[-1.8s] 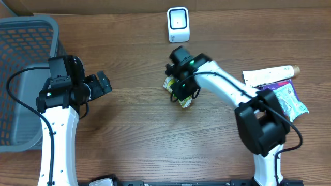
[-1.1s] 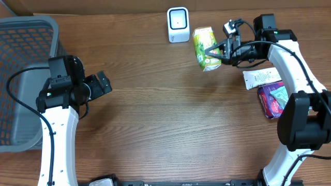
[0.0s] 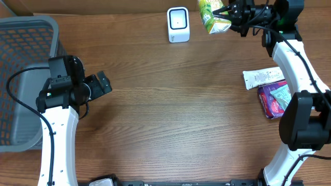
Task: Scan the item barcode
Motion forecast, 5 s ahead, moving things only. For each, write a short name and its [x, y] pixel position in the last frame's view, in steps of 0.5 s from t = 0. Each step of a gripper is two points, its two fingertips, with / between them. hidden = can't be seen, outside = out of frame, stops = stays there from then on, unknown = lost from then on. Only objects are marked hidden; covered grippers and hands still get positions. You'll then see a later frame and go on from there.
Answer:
green snack packet: [213, 13] [207, 15] [196, 20] [173, 35] [179, 49] hidden [171, 7] [171, 8] [172, 10] [173, 11] [189, 24]
robot's right gripper: [213, 16]/[213, 17] [214, 12]/[214, 13] [188, 25]/[188, 25] [171, 40]/[171, 40] [185, 58]/[186, 58] [181, 14]/[182, 14] [187, 16]/[188, 15] [179, 20]/[180, 19] [179, 21]/[179, 20] [170, 28]/[171, 28] [235, 44]/[236, 45]

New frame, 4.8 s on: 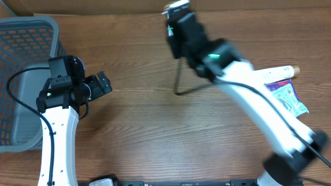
green snack packet: [174, 12] [211, 42] [248, 71] [263, 83] stops
robot's left gripper: [84, 94]/[107, 82] [84, 94]/[107, 82] [84, 94]/[107, 82] [84, 94]/[107, 82] [84, 94]/[107, 82] [84, 94]/[107, 82] [84, 94]/[107, 82] [84, 94]/[107, 82] [84, 94]/[107, 82] [84, 95]/[107, 82] [88, 114]/[113, 104]
robot's right gripper: [186, 33]/[187, 33] [282, 65]/[283, 66] [266, 80]/[266, 81] [270, 65]/[276, 73] [257, 68]/[282, 78] [263, 99]/[295, 108] [250, 96]/[282, 91] [245, 104]/[273, 100] [242, 106]/[269, 103] stops

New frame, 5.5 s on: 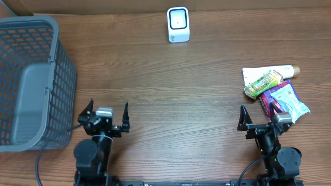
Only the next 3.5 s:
robot's left gripper: [95, 101]/[125, 104] [95, 108]/[123, 111] stops

